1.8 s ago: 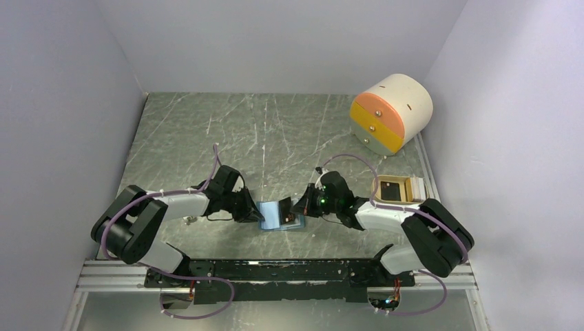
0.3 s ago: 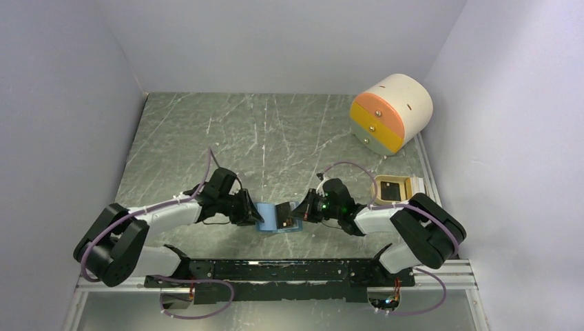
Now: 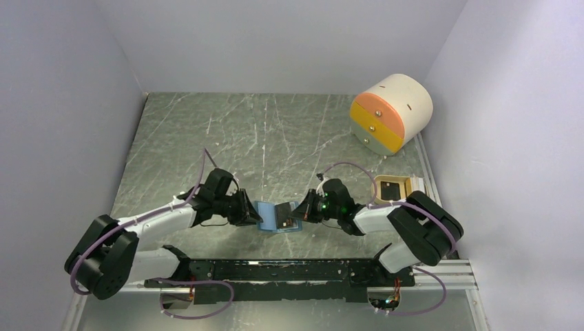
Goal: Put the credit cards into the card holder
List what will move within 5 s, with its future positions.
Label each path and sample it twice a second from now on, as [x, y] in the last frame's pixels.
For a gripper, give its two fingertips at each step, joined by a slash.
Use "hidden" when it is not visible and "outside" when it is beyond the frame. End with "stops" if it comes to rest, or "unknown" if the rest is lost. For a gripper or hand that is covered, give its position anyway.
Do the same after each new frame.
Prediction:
black credit card: [285, 215] [286, 215] [286, 216] [284, 218] [281, 217] [277, 217] [275, 217] [274, 216] [271, 213] [267, 208] [268, 203]
robot's left gripper: [260, 222]/[262, 220] [260, 228]/[260, 228] [261, 228]/[261, 228] [262, 227]/[262, 227] [263, 226]/[263, 226] [264, 225]/[264, 225] [264, 225]/[264, 225] [265, 221]/[266, 220] [266, 220]/[267, 219] [261, 211]/[261, 211] [265, 203]/[265, 203]
robot's right gripper: [290, 215]/[290, 215] [291, 214]/[291, 214] [291, 215]/[291, 215] [289, 218]/[289, 218] [282, 217]/[284, 218] [282, 213]/[288, 215] [274, 216]/[280, 217] [275, 218]/[280, 219] [274, 219]/[278, 220] [279, 209]/[282, 209] [281, 213]/[283, 213]

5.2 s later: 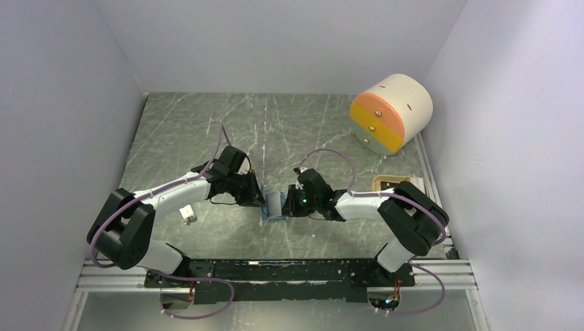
blue card holder: [275, 207] [277, 208] [280, 210] [281, 217] [283, 219] [284, 219] [285, 219] [285, 219] [285, 219] [289, 214] [291, 212]
black credit card: [273, 204] [278, 207] [284, 210] [286, 217] [289, 221] [290, 221] [291, 221] [291, 221] [291, 221] [296, 215] [296, 214]
robot's left gripper: [267, 205]/[267, 205] [267, 206]/[267, 206] [267, 210]/[268, 210] [268, 216]/[268, 216] [270, 218]/[270, 217] [271, 217]/[271, 217] [271, 217]/[272, 216] [271, 216]/[271, 216] [271, 216]/[271, 216] [275, 209]/[276, 209] [279, 206]/[280, 206]
robot's right gripper: [281, 213]/[283, 213] [304, 188]/[314, 188] [371, 167]/[386, 168] [404, 174]/[419, 173] [408, 183]/[422, 180] [410, 185]/[422, 183] [413, 186]/[419, 185] [415, 183]/[416, 183] [401, 181]/[401, 181] [396, 163]/[396, 163] [387, 148]/[387, 148]

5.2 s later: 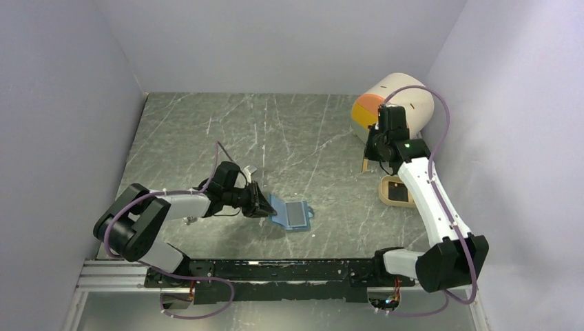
blue card holder: [290, 213] [289, 214] [287, 215] [285, 216] [284, 217] stops
orange card with black stripe: [366, 160] [336, 171] [308, 186] [293, 204] [290, 217] [287, 219] [286, 219] [284, 217] [283, 215] stops
robot's left gripper: [275, 213]/[276, 213] [271, 216]/[273, 214] [269, 216]/[270, 215] [265, 220]/[267, 219] [261, 222]/[265, 220] [260, 225]/[260, 225] stops
robot's right gripper: [368, 153]/[368, 153] [340, 163]/[340, 163] [311, 182]/[311, 182] [297, 199]/[297, 199] [293, 210]/[293, 210] [292, 213]/[292, 213] [290, 212]/[290, 212] [289, 211]/[289, 211] [286, 211]/[286, 211] [285, 206]/[285, 206] [284, 205]/[284, 205]

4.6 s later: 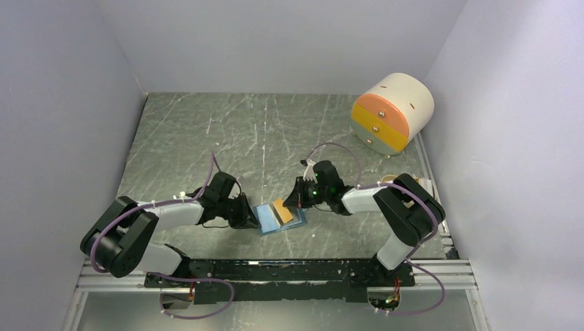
robot's left gripper: [260, 226]/[260, 226] [261, 225]/[261, 225] [261, 226]/[261, 226] [262, 225]/[262, 225] [263, 223]/[263, 223] [264, 219]/[264, 219] [266, 214]/[266, 214] [265, 215]/[267, 214] [269, 213]/[269, 213] stops
robot's right gripper: [284, 204]/[284, 204] [285, 206]/[285, 206] [282, 211]/[285, 211] [284, 213]/[290, 214] [275, 220]/[279, 220] [274, 218]/[279, 218] [284, 213]/[286, 212] stops

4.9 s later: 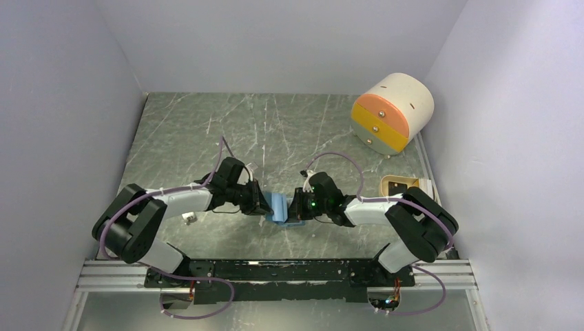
robot's left gripper: [273, 213]/[273, 212] [271, 215]/[271, 215] [269, 216]/[270, 216] [267, 219]/[269, 218] [266, 220]/[270, 218] [265, 222]/[269, 221] [265, 228]/[268, 227] stops
robot's right gripper: [285, 215]/[286, 215] [291, 210]/[297, 210] [330, 171]/[341, 173] [370, 165]/[385, 166] [389, 171]/[406, 170] [408, 181]/[426, 180] [416, 186]/[432, 184] [412, 193]/[428, 190] [414, 193]/[427, 190] [418, 191]/[426, 189] [421, 189]/[426, 188]

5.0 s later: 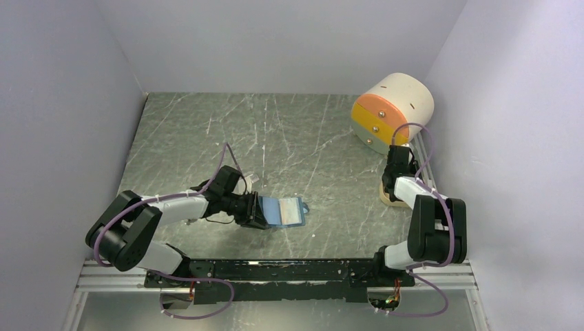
orange credit card: hidden hidden hidden hidden hidden hidden hidden hidden [334, 157] [305, 179] [292, 198]
robot's left gripper: [266, 227]/[269, 226] [266, 227]/[269, 226] [266, 227]/[269, 226] [266, 227]/[269, 226] [266, 227]/[269, 226] [267, 226]/[270, 225] [267, 227]/[270, 225] [266, 221]/[268, 220] [261, 218]/[265, 217] stops
robot's right gripper: [421, 189]/[426, 188] [415, 190]/[427, 187] [418, 190]/[425, 189] [420, 188]/[424, 187] [421, 185]/[424, 185] [409, 187]/[409, 187] [402, 184]/[402, 184] [402, 153]/[402, 153] [336, 152]/[336, 152] [296, 187]/[296, 187] [290, 200]/[290, 200]

